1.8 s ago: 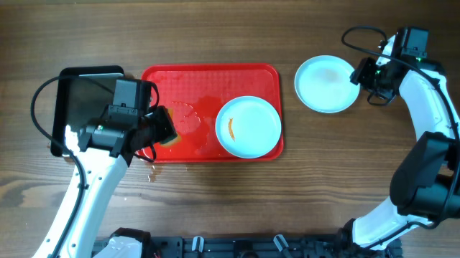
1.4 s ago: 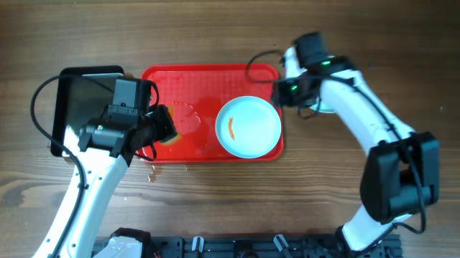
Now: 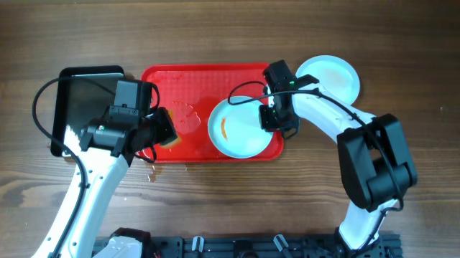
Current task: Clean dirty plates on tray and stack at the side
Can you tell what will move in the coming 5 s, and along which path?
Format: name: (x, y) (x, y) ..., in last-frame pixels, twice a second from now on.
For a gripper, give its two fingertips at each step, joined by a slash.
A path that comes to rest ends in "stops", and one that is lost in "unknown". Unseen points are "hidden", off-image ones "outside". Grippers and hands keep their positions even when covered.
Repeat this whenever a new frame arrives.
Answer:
light blue plate: (241, 127) (199, 128) (188, 127) (191, 124) (192, 123) (191, 123) (191, 122) (196, 120) (216, 99) (245, 68) (267, 63)
green and orange sponge: (167, 128) (170, 120) (181, 123) (194, 124) (181, 128) (171, 121) (186, 122) (170, 120) (161, 118) (168, 123) (168, 125)
robot's left gripper: (166, 126)/(166, 126) (168, 116)/(168, 116) (176, 129)/(176, 129) (193, 122)/(193, 122) (174, 130)/(174, 130) (157, 111)/(157, 111) (190, 126)/(190, 126) (146, 126)/(146, 126) (159, 116)/(159, 116) (164, 123)/(164, 123) (164, 122)/(164, 122)
robot's right gripper: (266, 128)/(272, 128) (225, 123)/(226, 123) (219, 121)/(219, 121) (221, 118)/(222, 118) (221, 118)/(222, 118) (221, 118)/(221, 118) (221, 118)/(222, 118) (218, 121)/(219, 121) (252, 84)/(252, 84) (264, 54)/(264, 54) (273, 52)/(273, 52)

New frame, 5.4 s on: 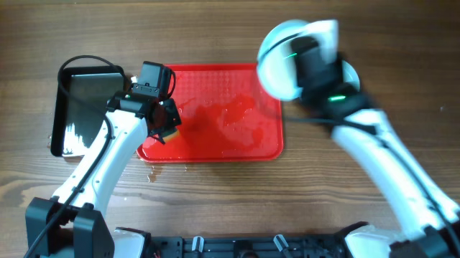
light blue plate: (289, 61) (338, 66) (328, 81) stops
green and orange sponge: (168, 125) (168, 122) (163, 109) (99, 108) (97, 115) stops
robot's left gripper: (164, 122)/(164, 122) (165, 120)/(165, 120) (164, 108)/(164, 108) (88, 107)/(88, 107) (75, 125)/(102, 104) (92, 103)/(120, 81) stops
robot's right gripper: (321, 55)/(321, 55) (369, 76)/(369, 76) (333, 69)/(349, 80) (235, 99)/(257, 100) (225, 107)/(256, 105) (259, 145)/(297, 136) (263, 155)/(301, 157) (284, 125)/(314, 124) (313, 135)/(342, 131) (325, 133)/(363, 129) (325, 133)/(364, 128)

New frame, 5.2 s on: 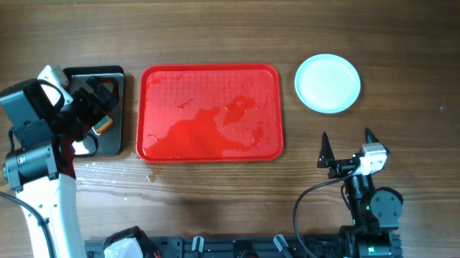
robot's left gripper: (94, 103)/(122, 81) (120, 110)/(154, 101) (132, 132)/(167, 135) (123, 131)/(161, 133) (124, 138)/(160, 137) (122, 136)/(161, 139) (121, 135)/(160, 140) (117, 136)/(156, 138) stops

